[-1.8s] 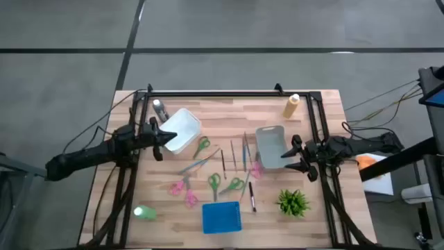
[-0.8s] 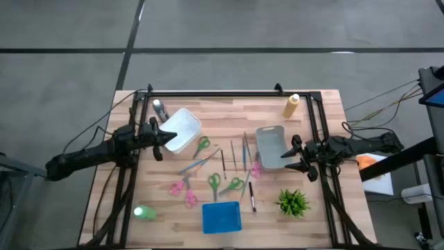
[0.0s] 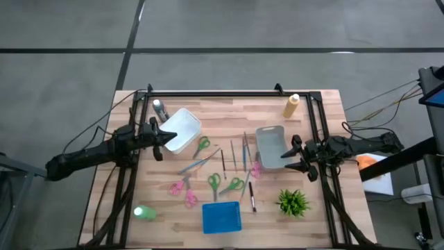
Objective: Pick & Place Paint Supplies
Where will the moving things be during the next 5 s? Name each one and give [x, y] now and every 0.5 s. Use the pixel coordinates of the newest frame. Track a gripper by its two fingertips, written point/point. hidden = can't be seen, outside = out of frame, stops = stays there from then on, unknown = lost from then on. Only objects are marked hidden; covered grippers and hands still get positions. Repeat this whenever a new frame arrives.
robot's right gripper: [284, 166]/[281, 158] [293, 159]/[288, 151] [305, 153]/[300, 143] [296, 138]/[295, 129] [296, 120]/[299, 113] [284, 119]/[289, 112] [283, 109]/[291, 105] [288, 103]/[296, 100] [291, 99]/[300, 98] [289, 99]/[301, 97] [288, 99]/[300, 97]

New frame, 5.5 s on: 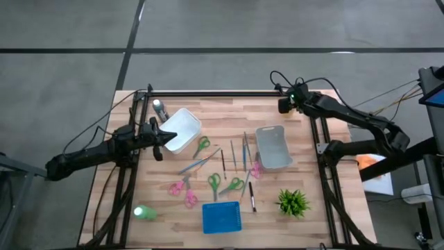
yellow paint bottle: [291, 106] [291, 106] [291, 106] [291, 106] [292, 106] [293, 100] [270, 98] [243, 99] [222, 105] [207, 111] [194, 117]
robot's right gripper: [287, 102]/[300, 100] [286, 103]/[299, 101] [287, 104]/[298, 102] [288, 104]/[297, 102] [289, 102]/[298, 101] [286, 98]/[294, 95] [268, 96]/[275, 92] [241, 98]/[246, 91] [219, 104]/[223, 96] [203, 112]/[205, 102] [192, 117]/[194, 108]

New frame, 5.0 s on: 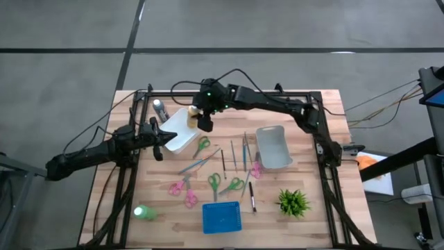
robot's right gripper: [192, 118]/[193, 109] [193, 121]/[194, 112] [195, 123]/[196, 115] [196, 123]/[198, 115] [196, 123]/[198, 115] [196, 124]/[199, 114] [197, 121]/[200, 110] [200, 117]/[203, 106] [200, 112]/[203, 101] [214, 109]/[219, 97] [249, 117]/[253, 104]

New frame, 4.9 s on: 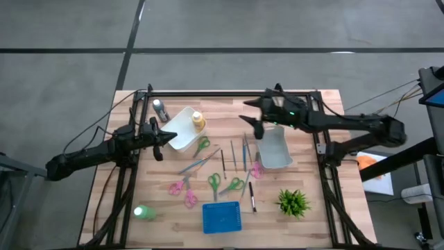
robot's left gripper: [177, 135]/[177, 135] [177, 135]/[177, 135] [177, 135]/[177, 135] [177, 135]/[177, 135] [177, 135]/[177, 135] [176, 133]/[176, 133] [176, 137]/[176, 137] [170, 154]/[170, 154] [157, 182]/[157, 182] [146, 199]/[156, 196] [139, 210]/[150, 206]
robot's right gripper: [241, 115]/[244, 103] [265, 120]/[269, 107] [275, 123]/[279, 110] stops

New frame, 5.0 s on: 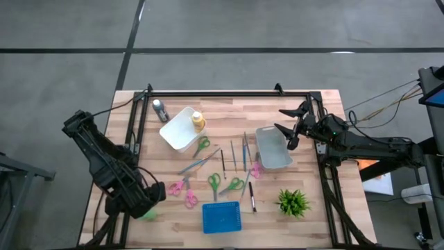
green paint bottle: [145, 212] [145, 212] [145, 212] [145, 212] [145, 213] [146, 214] [146, 214] [146, 214] [148, 209] [153, 202] [158, 191]
robot's left gripper: [139, 210]/[150, 206] [137, 219]/[148, 217] [130, 220]/[142, 218] [129, 214]/[140, 212] [132, 213]/[143, 211] [134, 212]/[145, 210] [134, 212]/[145, 210] [136, 212]/[143, 211] [136, 212]/[143, 211] [136, 209]/[143, 208] [146, 187]/[152, 186]

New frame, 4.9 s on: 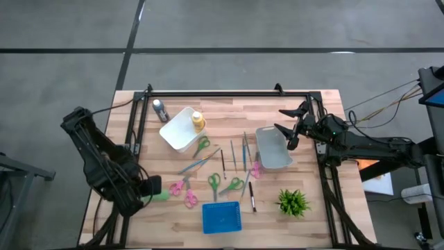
green paint bottle: [157, 196] [164, 171] [172, 146] [174, 132] [176, 119] [178, 110] [182, 111] [186, 112] stops
robot's left gripper: [144, 192]/[150, 191] [153, 166]/[159, 166] [156, 140]/[162, 141] [160, 122]/[165, 122] [167, 108]/[172, 109] [171, 100]/[177, 102] [178, 98]/[183, 100] [180, 104]/[185, 106] [181, 105]/[186, 107] [182, 105]/[188, 107] [180, 105]/[190, 108]

